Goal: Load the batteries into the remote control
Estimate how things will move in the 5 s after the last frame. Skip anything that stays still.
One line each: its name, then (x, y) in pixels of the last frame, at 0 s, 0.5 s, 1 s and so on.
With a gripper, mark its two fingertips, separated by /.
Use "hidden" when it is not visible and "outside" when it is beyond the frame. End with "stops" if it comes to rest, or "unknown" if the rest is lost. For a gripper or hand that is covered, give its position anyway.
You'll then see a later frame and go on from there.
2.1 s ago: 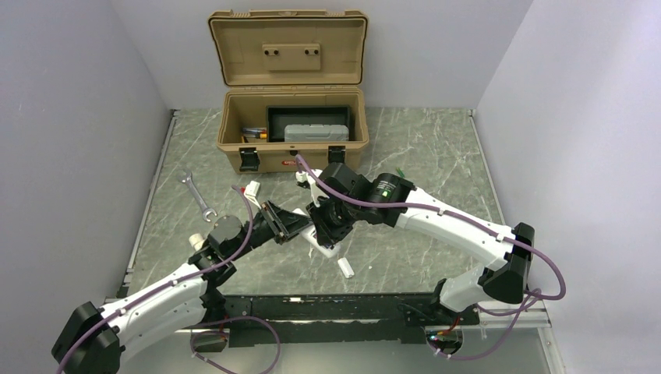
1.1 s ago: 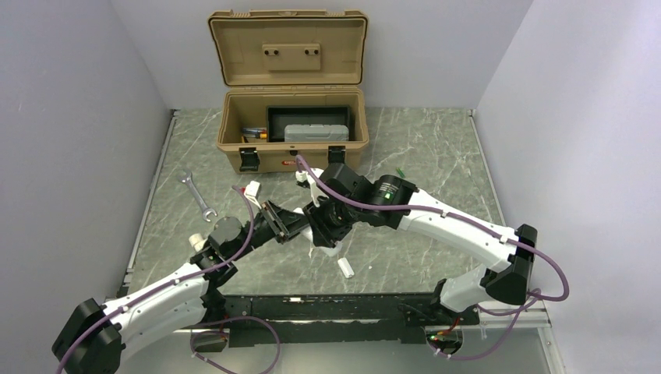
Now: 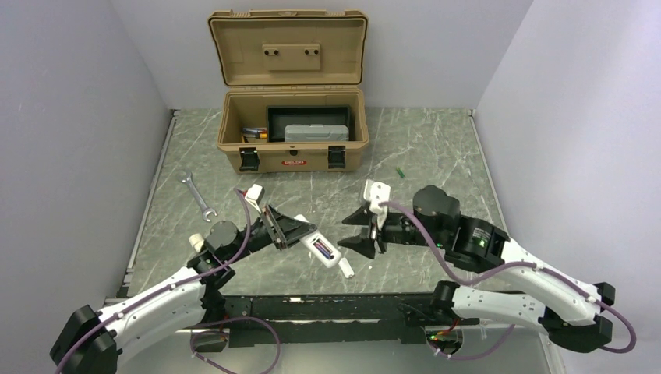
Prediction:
white remote control: (317, 242) (316, 260) (318, 267) (320, 268) stops
purple battery: (322, 250) (320, 271) (321, 278) (323, 279) stops
robot's left gripper: (315, 228)/(315, 226) (318, 247)/(319, 245) (321, 254)/(322, 252) (323, 255)/(324, 253) stops
robot's right gripper: (338, 242)/(342, 222) (332, 274)/(326, 256) (331, 286)/(323, 271) (331, 292)/(323, 278) (330, 291)/(323, 278) (329, 292)/(323, 280) (328, 290)/(323, 279) (327, 289)/(322, 279) (325, 288)/(321, 278) (324, 286)/(320, 277) (322, 280)/(318, 272)

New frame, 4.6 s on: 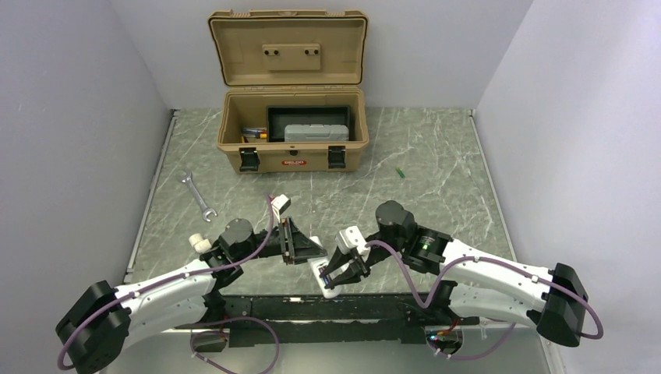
white remote control: (322, 268) (324, 269) (325, 269) (324, 266) (323, 259) (321, 253) (320, 252) stops
purple battery: (325, 278) (327, 280) (327, 278) (327, 276) (326, 270) (325, 263) (324, 262) stops
robot's left gripper: (326, 254)/(327, 252) (328, 255)/(328, 253) (328, 255)/(329, 253) (328, 253)/(329, 252) (325, 241)/(325, 242) (324, 238)/(324, 239) (323, 238)/(323, 239) stops
robot's right gripper: (324, 286)/(320, 277) (322, 279)/(318, 271) (324, 278)/(320, 267) (336, 261)/(337, 242) (332, 263)/(339, 247) (330, 267)/(335, 253) (327, 268)/(332, 257) (327, 266)/(329, 259) (325, 267)/(326, 262) stops

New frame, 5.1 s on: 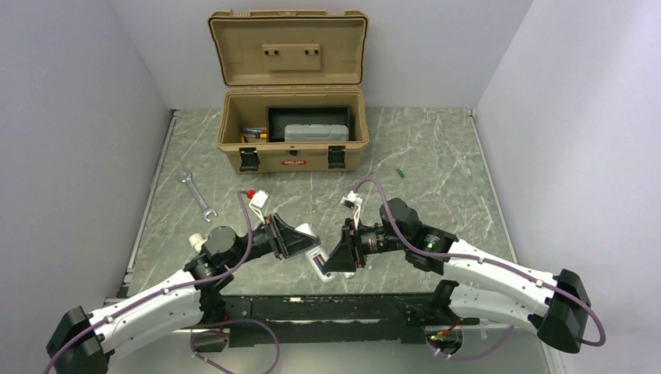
robot's right gripper: (322, 268)/(324, 263) (323, 268)/(325, 263) (324, 266)/(327, 261) (337, 231)/(349, 220) (393, 191)/(413, 191) (399, 178)/(414, 178) (395, 176)/(406, 175) (399, 174)/(402, 174) (400, 175)/(400, 175) (393, 180)/(393, 180) (364, 209)/(364, 209)

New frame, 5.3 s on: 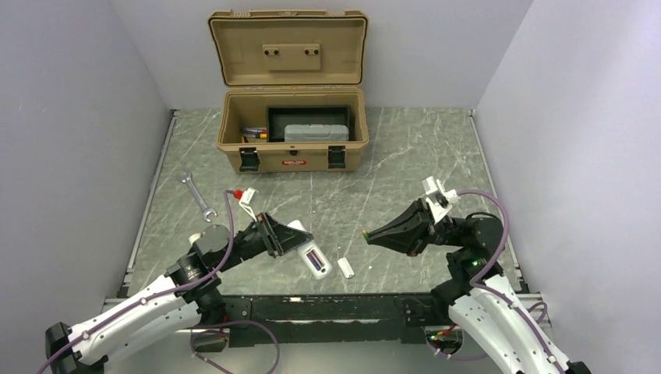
white remote control: (310, 250) (311, 247) (313, 244) (314, 244) (314, 244) (313, 244) (312, 244) (304, 245) (296, 242) (291, 244) (287, 246)
purple battery: (314, 261) (316, 259) (318, 256) (319, 256) (318, 257) (318, 256) (316, 257) (310, 260) (304, 257) (298, 259) (293, 260)
green battery: (366, 236) (369, 237) (373, 235) (378, 190) (373, 188) (371, 193) (372, 200) (371, 214) (368, 222) hidden hidden
robot's left gripper: (310, 234)/(312, 234) (313, 231)/(315, 231) (315, 227)/(316, 228) (316, 227)/(317, 228) (315, 228)/(316, 229) (315, 227)/(316, 228) (314, 227)/(315, 229) (310, 230)/(310, 235) (304, 227)/(304, 233) (295, 227)/(298, 231) (291, 231)/(295, 234)
robot's right gripper: (367, 236)/(367, 235) (376, 253)/(376, 252) (373, 236)/(372, 235) (378, 189)/(378, 188) (373, 189)/(374, 189) (371, 196)/(371, 196) (371, 201)/(372, 201) (373, 214)/(373, 214) (369, 223)/(369, 222) (363, 225)/(363, 225) (335, 235)/(335, 234)

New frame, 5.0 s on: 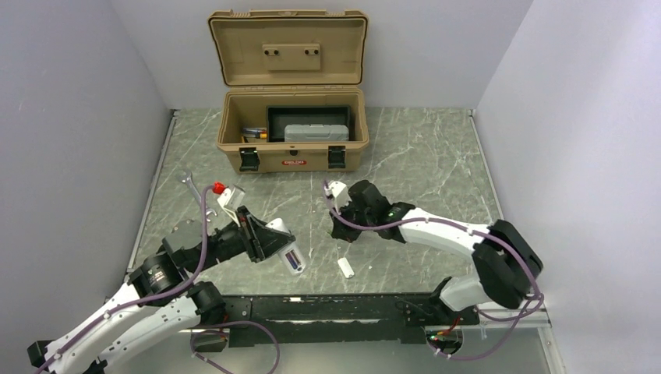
robot's right gripper: (333, 234)/(334, 234) (333, 237)/(333, 236) (331, 237)/(329, 227) (327, 235)/(327, 221) (309, 214)/(322, 203) (309, 215)/(330, 226) (322, 221)/(337, 238) (323, 224)/(335, 237) (326, 223)/(336, 235) (328, 226)/(336, 233) (333, 230)/(335, 232)

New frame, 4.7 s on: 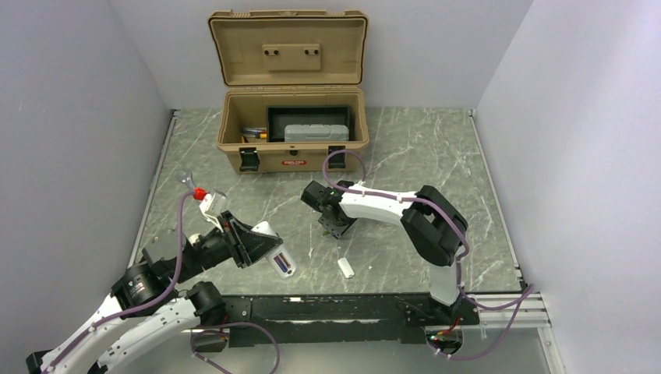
white remote control: (274, 249) (274, 249) (277, 249) (288, 248) (298, 248) (301, 245) stops
purple battery: (280, 263) (280, 263) (283, 263) (293, 262) (303, 260) (308, 257) (311, 253) stops
green battery: (329, 232) (332, 233) hidden hidden (335, 210) (325, 227) (313, 248) stops
robot's left gripper: (278, 234)/(281, 237) (278, 234)/(281, 237) (281, 234)/(284, 237) (291, 232)/(294, 234) (301, 233)/(304, 234) (304, 227)/(307, 227) stops
robot's right gripper: (330, 227)/(336, 233) (334, 231)/(335, 232) (342, 226)/(342, 226) (338, 212)/(339, 212) (337, 208)/(337, 207) (323, 227)/(323, 226) (312, 245)/(312, 244) stops

